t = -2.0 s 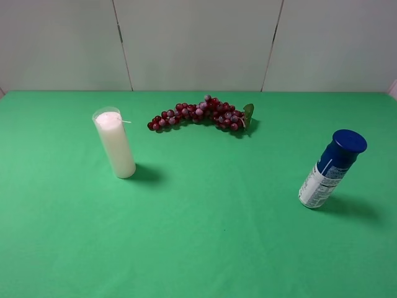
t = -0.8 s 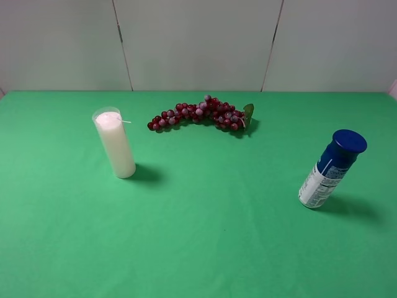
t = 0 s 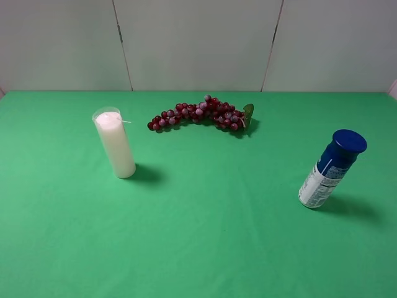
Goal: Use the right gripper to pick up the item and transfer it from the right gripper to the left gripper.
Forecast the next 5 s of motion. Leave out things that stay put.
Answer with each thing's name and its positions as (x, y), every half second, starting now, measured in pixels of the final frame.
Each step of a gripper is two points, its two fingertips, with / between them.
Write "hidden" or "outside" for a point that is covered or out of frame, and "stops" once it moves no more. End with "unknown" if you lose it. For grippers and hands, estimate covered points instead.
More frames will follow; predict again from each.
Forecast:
blue and white bottle: (331, 169) (331, 169) (331, 169) (331, 169) (331, 169) (331, 169) (331, 169) (331, 169) (331, 169) (327, 169) (325, 163)
right gripper: outside (341, 97)/(396, 104) (333, 104)/(393, 112) (328, 121)/(389, 129) (322, 139)/(382, 146) (316, 154)/(374, 161) (310, 162)/(367, 168) (306, 165)/(362, 172) (303, 173)/(355, 178) (315, 174)/(345, 178) (314, 169)/(343, 173)

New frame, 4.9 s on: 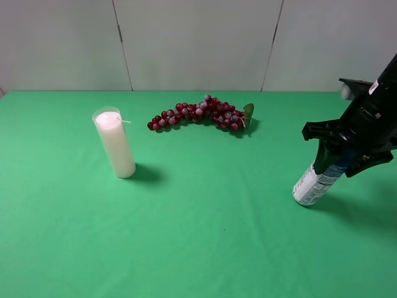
blue and white bottle: (329, 168) (303, 142) (277, 116) (258, 79) (247, 63) (241, 62) (239, 62) (240, 60) (245, 56) (248, 58) (249, 61)
left gripper: outside outside outside outside outside outside outside outside (82, 6)/(102, 47) (157, 19)/(164, 81) (206, 30)/(203, 102)
right gripper: (317, 173)/(348, 177) (296, 147)/(319, 153) (275, 120)/(289, 128) (258, 83)/(268, 96) (248, 65)/(259, 84) (244, 63)/(254, 84) (242, 63)/(252, 85) (242, 61)/(253, 83) (247, 59)/(259, 76) (249, 62)/(261, 77) (249, 65)/(262, 79)

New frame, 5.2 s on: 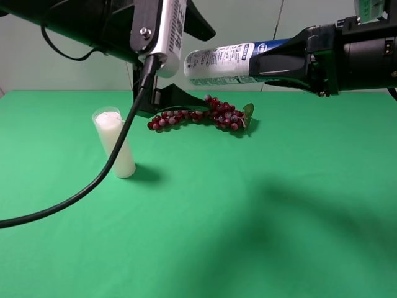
blue and white bottle: (249, 62) (249, 62) (248, 63) (249, 64) (249, 65) (250, 66) (251, 67) (251, 68) (252, 70) stops
left gripper: (215, 34)/(210, 107) (233, 30)/(230, 103) (244, 34)/(243, 102) (250, 40)/(253, 98) (255, 48)/(260, 92) (253, 49)/(258, 92) (252, 50)/(257, 93) (252, 51)/(258, 95) (252, 54)/(258, 98) stops
right gripper: (249, 66)/(262, 81) (249, 66)/(262, 81) (249, 67)/(262, 81) (249, 68)/(262, 82) (249, 68)/(263, 83) (247, 54)/(265, 79) (249, 36)/(275, 67) (268, 22)/(305, 48) (292, 27)/(332, 40) outside outside

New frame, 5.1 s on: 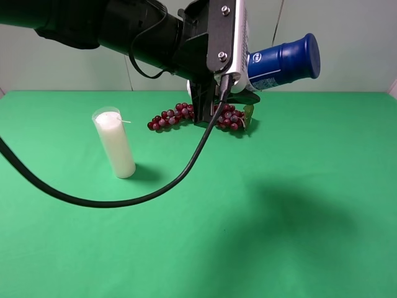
blue and white bottle: (254, 71) (254, 71) (254, 71) (254, 71) (254, 70) (244, 67) (195, 48) (122, 30) (73, 67) (69, 106) (70, 127)
left gripper: (251, 54)/(260, 99) (251, 54)/(260, 99) (251, 54)/(260, 99) (251, 54)/(260, 99) (251, 54)/(261, 98) (243, 52)/(252, 95) (198, 37)/(210, 69) (124, 30)/(144, 45) (72, 70)/(95, 78) (67, 110)/(88, 115) (68, 130)/(88, 134)

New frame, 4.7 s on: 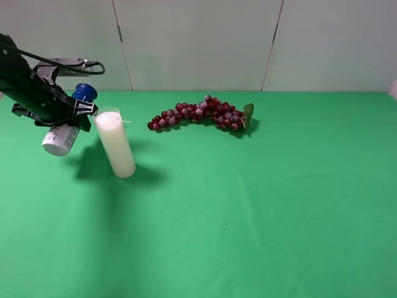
blue and white bottle: (70, 120) (70, 130) (69, 137) (69, 140) stops
left gripper: (69, 124)/(89, 128) (68, 134)/(88, 137) (68, 140)/(87, 144) (56, 135)/(90, 136) (36, 96)/(68, 97) outside outside outside outside outside outside

